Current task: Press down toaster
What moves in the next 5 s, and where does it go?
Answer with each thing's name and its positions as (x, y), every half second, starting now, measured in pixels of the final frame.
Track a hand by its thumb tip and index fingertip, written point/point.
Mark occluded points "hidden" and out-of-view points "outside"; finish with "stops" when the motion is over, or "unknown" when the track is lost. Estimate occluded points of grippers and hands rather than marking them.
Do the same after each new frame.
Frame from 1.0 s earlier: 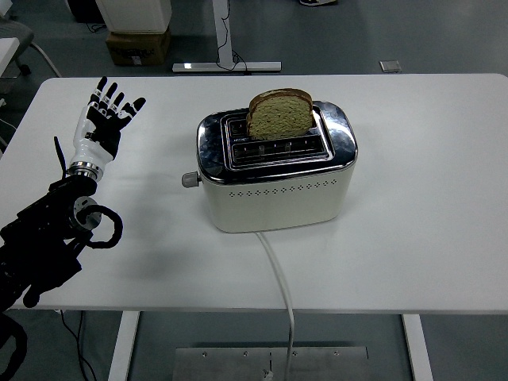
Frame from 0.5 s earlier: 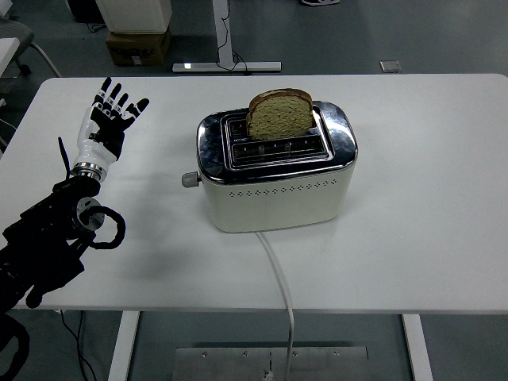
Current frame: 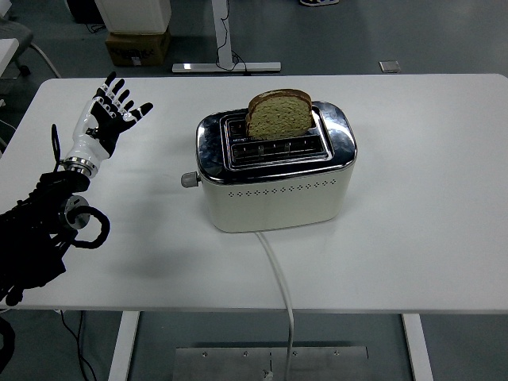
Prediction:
black and white robot hand: (152, 105)/(114, 72) (125, 85)/(91, 44) (137, 115)/(109, 69) (142, 138)/(124, 79) (139, 158)/(136, 90) (119, 191)/(134, 121) (133, 214)/(163, 143) (133, 228)/(171, 160) (129, 228)/(168, 160) (139, 235)/(179, 167) (147, 243)/(189, 176)

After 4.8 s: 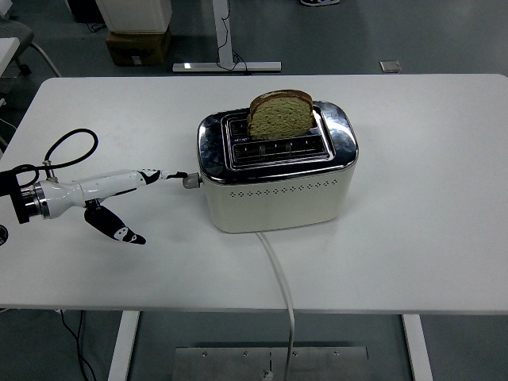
slice of bread: (280, 122) (280, 125) (280, 131) (280, 137) (280, 140) (280, 129) (280, 121) stops
gray toaster lever: (191, 181) (191, 183) (193, 187) (194, 191) (195, 194) (193, 186) (190, 180) stops
black and white robot hand: (145, 242)/(187, 175) (150, 244)/(192, 178) (150, 251)/(191, 184) (150, 255)/(189, 190) (149, 261)/(186, 196) (146, 265)/(181, 202) (133, 230)/(151, 162) (124, 183)/(115, 118) (121, 150)/(93, 97) (122, 130)/(88, 88) (131, 120)/(95, 86)
human hand on the right: outside outside outside outside outside outside outside outside outside (362, 13)/(360, 20) (350, 22)/(348, 28)

